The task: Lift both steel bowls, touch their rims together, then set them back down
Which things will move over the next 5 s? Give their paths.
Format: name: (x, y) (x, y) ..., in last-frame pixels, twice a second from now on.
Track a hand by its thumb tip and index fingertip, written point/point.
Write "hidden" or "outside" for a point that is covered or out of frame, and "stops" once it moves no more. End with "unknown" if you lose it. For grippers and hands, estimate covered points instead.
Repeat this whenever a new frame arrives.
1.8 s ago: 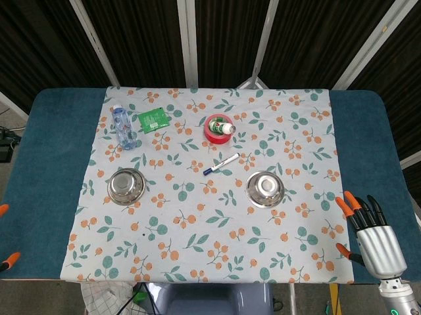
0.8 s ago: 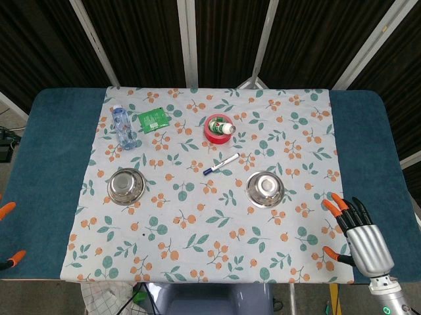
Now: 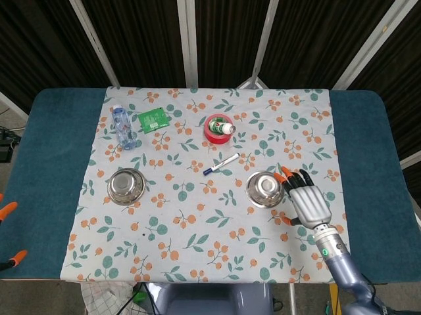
steel bowl: (265, 189) (265, 189) (265, 189) (264, 189) (263, 190) (264, 189) (277, 183) (294, 177) (308, 172) (315, 169) (318, 168)
left robot hand: (26, 252)/(16, 204) (24, 251)/(13, 203) (22, 249)/(10, 202) (22, 248)/(11, 202) (26, 248)/(15, 201) (52, 238)/(50, 191) (94, 220)/(101, 173) (119, 208)/(126, 168) (126, 205)/(133, 168) (128, 205)/(134, 171) (130, 204)/(136, 173)
right robot hand: (283, 219)/(274, 174) (273, 212)/(263, 171) (264, 206)/(254, 169) (263, 206)/(255, 172) (261, 206)/(255, 174) (263, 206)/(257, 172) (276, 202)/(271, 164) (293, 196)/(289, 157) (306, 191)/(304, 151) (311, 188)/(311, 148) (314, 187)/(314, 147)

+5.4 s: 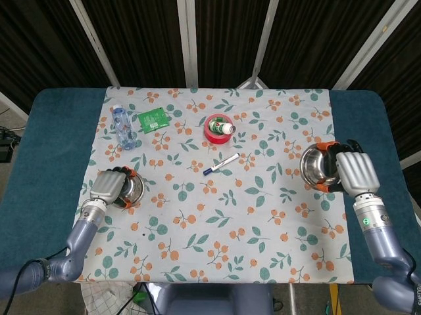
steel bowl: (126, 188) (134, 182) (147, 167) (155, 163) (180, 173) (190, 176) (184, 178) (192, 183) (181, 176) (149, 166) (117, 171)
steel bowl: (321, 167) (316, 161) (285, 156) (250, 168) (222, 177) (208, 182) (212, 181) (210, 182) (223, 175) (249, 162) (268, 163)
left robot hand: (130, 204)/(136, 175) (139, 198)/(141, 166) (150, 184)/(150, 146) (158, 182)/(159, 140) (183, 194)/(184, 152) (194, 196)/(193, 154) (188, 199)/(187, 157) (195, 204)/(195, 162) (185, 198)/(185, 157) (152, 187)/(153, 147) (122, 188)/(124, 153)
right robot hand: (316, 186)/(317, 146) (311, 181)/(314, 140) (282, 176)/(285, 132) (251, 186)/(247, 142) (223, 195)/(220, 152) (205, 201)/(203, 159) (210, 200)/(207, 159) (209, 202)/(206, 159) (221, 195)/(219, 153) (247, 180)/(245, 140) (267, 182)/(258, 146)

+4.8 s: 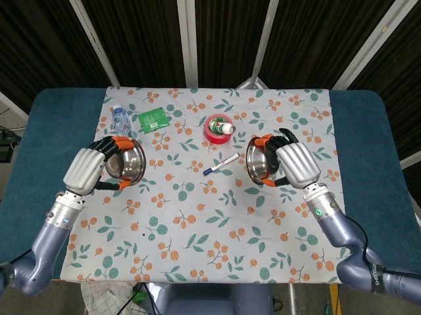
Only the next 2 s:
steel bowl: (126, 162) (103, 183) (125, 179) (130, 183) (132, 185)
steel bowl: (263, 161) (276, 167) (274, 173) (269, 186) (267, 191)
left robot hand: (130, 182)/(134, 145) (111, 197)/(110, 165) (132, 192)/(133, 161) (141, 194)/(144, 159) (135, 189)/(138, 147)
right robot hand: (262, 180)/(255, 142) (274, 183)/(263, 154) (271, 189)/(259, 159) (265, 196)/(248, 168) (268, 191)/(253, 153)

